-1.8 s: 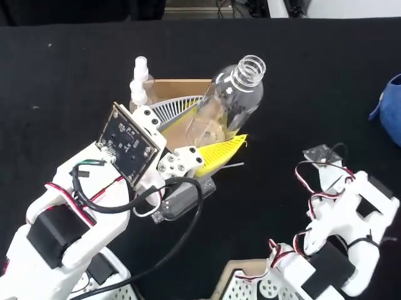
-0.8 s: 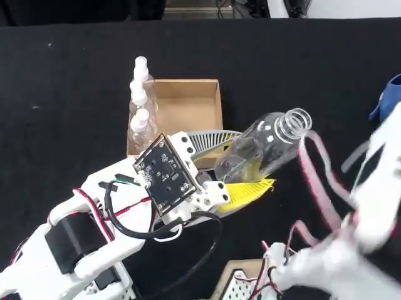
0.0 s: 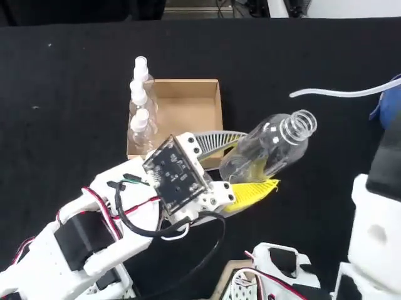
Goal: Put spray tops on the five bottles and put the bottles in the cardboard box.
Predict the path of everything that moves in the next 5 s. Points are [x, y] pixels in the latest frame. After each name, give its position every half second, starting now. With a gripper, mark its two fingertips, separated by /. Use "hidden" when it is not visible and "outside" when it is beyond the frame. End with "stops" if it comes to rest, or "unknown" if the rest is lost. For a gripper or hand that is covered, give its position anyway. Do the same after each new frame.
clear plastic bottle: [267, 149] [263, 137] [260, 132] [259, 129] [259, 130] [260, 133] [262, 134] [262, 136] [256, 137] [252, 136] [268, 110]
white spray top with tube: [381, 88] [390, 122] [384, 108] [369, 76] [314, 72] [299, 95] [295, 110] [296, 112] [289, 117] [282, 116] [295, 86]
left gripper: [253, 136]/[279, 181] [247, 126]/[276, 169] [245, 122]/[274, 164] [244, 119]/[273, 161] [244, 120]/[273, 161] [246, 122]/[274, 164] [248, 124]/[275, 166] [248, 125]/[275, 168] [245, 124]/[272, 168] [241, 121]/[272, 171] [192, 104]/[242, 153]
right gripper: [400, 94]/[400, 100] [400, 131]/[400, 137] [400, 110]/[400, 117] [396, 49]/[400, 56] [305, 69]/[342, 67] [290, 99]/[347, 88] [270, 120]/[336, 105] [245, 125]/[307, 116] [235, 127]/[294, 118] [230, 129]/[286, 117] [251, 95]/[304, 90]

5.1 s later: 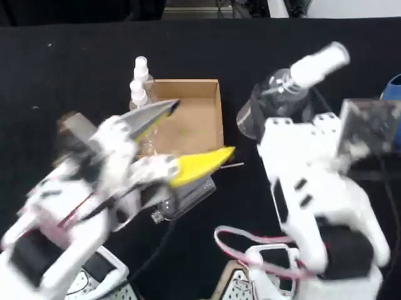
clear plastic bottle: [272, 103] [250, 98] [230, 95] [220, 93] [211, 94] [202, 99] [200, 97] [199, 96] [197, 98] [198, 101] [202, 100]
white spray top with tube: [299, 78] [268, 77] [242, 76] [230, 74] [219, 76] [204, 84] [202, 82] [201, 81] [198, 84] [199, 87] [203, 86]
left gripper: [180, 100]/[235, 148] [77, 116]/[114, 128] [24, 129]/[49, 120] [41, 138]/[63, 128] [48, 144]/[68, 133] stops
right gripper: [256, 86]/[309, 83] [233, 86]/[277, 81] [214, 85]/[251, 79] [206, 82]/[238, 78] [197, 84]/[227, 77] [187, 92]/[215, 80] [185, 90]/[213, 79] [184, 87]/[212, 77] [182, 90]/[209, 79] [183, 93]/[209, 82] [187, 92]/[214, 81]

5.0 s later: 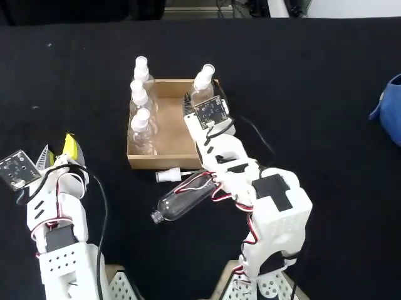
white spray top with tube: [203, 86] [202, 78] stops
clear plastic bottle: [185, 197] [185, 197] [185, 197] [185, 197] [185, 197] [185, 197] [185, 197] [184, 198] [181, 198] [178, 202] [171, 207]
left gripper: [48, 144]/[68, 133] [48, 144]/[68, 133] [48, 144]/[68, 133] [48, 145]/[68, 134] [49, 146]/[69, 136] [49, 148]/[70, 137] [45, 149]/[66, 139] [28, 157]/[48, 144] [21, 161]/[40, 147] [17, 163]/[36, 148] [17, 163]/[36, 148]
right gripper: [187, 92]/[214, 81] [187, 96]/[222, 81] [188, 96]/[223, 81] [195, 101]/[230, 87] [219, 127]/[245, 119] [230, 159]/[250, 150] [209, 193]/[223, 172] [191, 215]/[185, 182] [190, 212]/[181, 183] [186, 214]/[181, 188] [169, 221]/[186, 200]

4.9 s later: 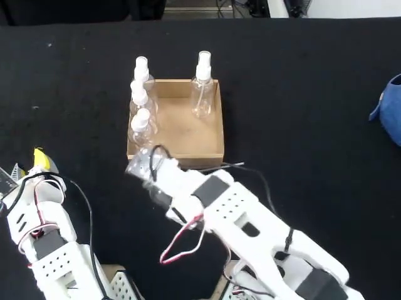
clear plastic bottle: [174, 203] [162, 221] [145, 229] stops
right gripper: [171, 217]/[188, 196] [159, 236]/[177, 215] [171, 216]/[191, 185] [178, 206]/[182, 166] [179, 205]/[179, 166] [177, 203]/[177, 167] [175, 202]/[175, 167] [172, 200]/[173, 167] [170, 199]/[171, 168] [168, 199]/[169, 170] [167, 197]/[168, 171]

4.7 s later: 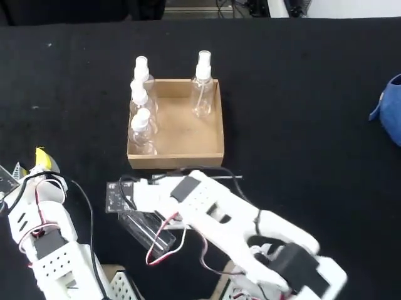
white spray top with tube: [192, 179] [192, 180] [192, 180] hidden hidden hidden hidden [283, 201] stops
left gripper: [18, 162]/[37, 148] [18, 162]/[37, 148] [18, 162]/[37, 148] [18, 162]/[37, 147] [19, 162]/[38, 147] [18, 162]/[38, 147] [31, 168]/[64, 156] [64, 180]/[125, 175] [104, 205]/[163, 207] [118, 221]/[171, 220] [127, 230]/[180, 232]
right gripper: [167, 199]/[168, 171] [166, 196]/[168, 171] [166, 193]/[168, 170] [169, 186]/[171, 173] [185, 182]/[191, 169] [258, 175]/[269, 169] [294, 172]/[307, 174] [285, 175]/[298, 177] stops

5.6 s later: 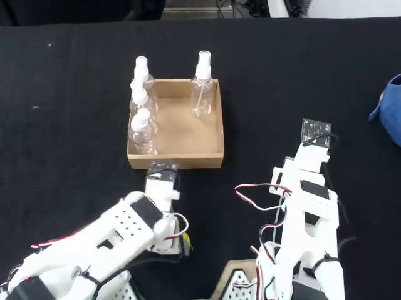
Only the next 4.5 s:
clear plastic bottle: hidden hidden hidden [158, 216] [160, 229] [166, 239] [168, 239] [168, 236] [169, 232] [172, 226]
left gripper: [138, 241]/[190, 246] [140, 235]/[187, 236] [142, 229]/[183, 226] [143, 224]/[179, 223] [143, 227]/[170, 241] [150, 227]/[157, 255] [150, 226]/[155, 256] [148, 225]/[156, 254] [146, 225]/[156, 252] [146, 220]/[157, 248]

